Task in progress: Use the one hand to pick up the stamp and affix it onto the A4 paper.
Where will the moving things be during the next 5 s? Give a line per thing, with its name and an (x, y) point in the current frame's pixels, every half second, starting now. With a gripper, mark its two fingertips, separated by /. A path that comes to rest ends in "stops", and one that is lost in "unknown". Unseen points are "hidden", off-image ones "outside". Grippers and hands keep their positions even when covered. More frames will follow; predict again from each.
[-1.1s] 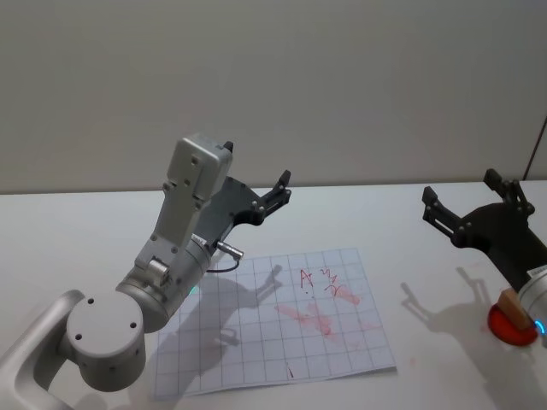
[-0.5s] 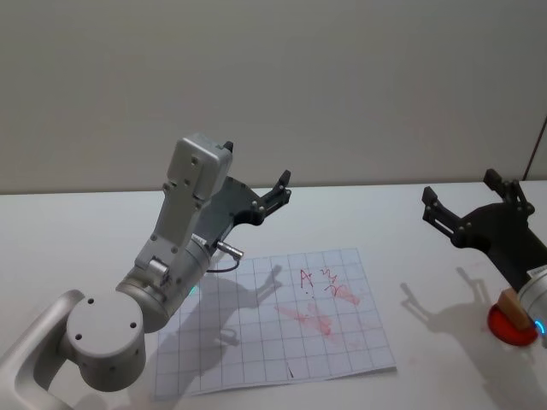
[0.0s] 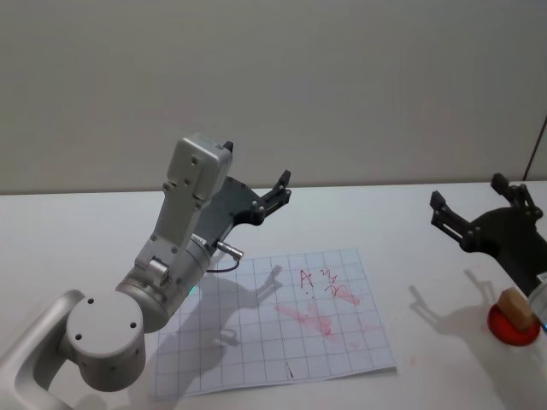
wooden stamp: (517, 309) (517, 309) (517, 309) (517, 309) (517, 309) (518, 309) (511, 299) (469, 284) (408, 270) (360, 279) (331, 321)
robot's right gripper: (435, 200)/(492, 183) (466, 241)/(523, 225) (492, 291)/outside (503, 313)/outside (499, 322)/outside (510, 320)/(532, 312) (513, 316)/(525, 311) (476, 281)/(487, 276) (412, 264)/(422, 257) (348, 294)/(357, 287) (332, 332)/(339, 323)

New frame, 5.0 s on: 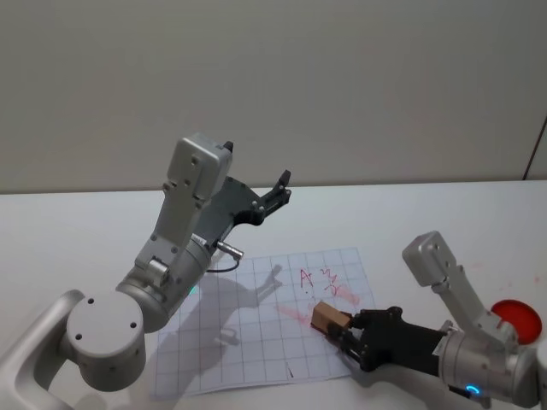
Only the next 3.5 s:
wooden stamp: (331, 321) (327, 311) (340, 271) (396, 233) (474, 246) (521, 277) (528, 300) (531, 314)
robot's right gripper: (332, 332)/(339, 323) (328, 333)/(335, 324) (332, 281)/(340, 273) (389, 237)/(399, 231) (478, 258)/(490, 253) (521, 290)/(533, 286) (525, 309)/(537, 304) (520, 320)/(545, 310)

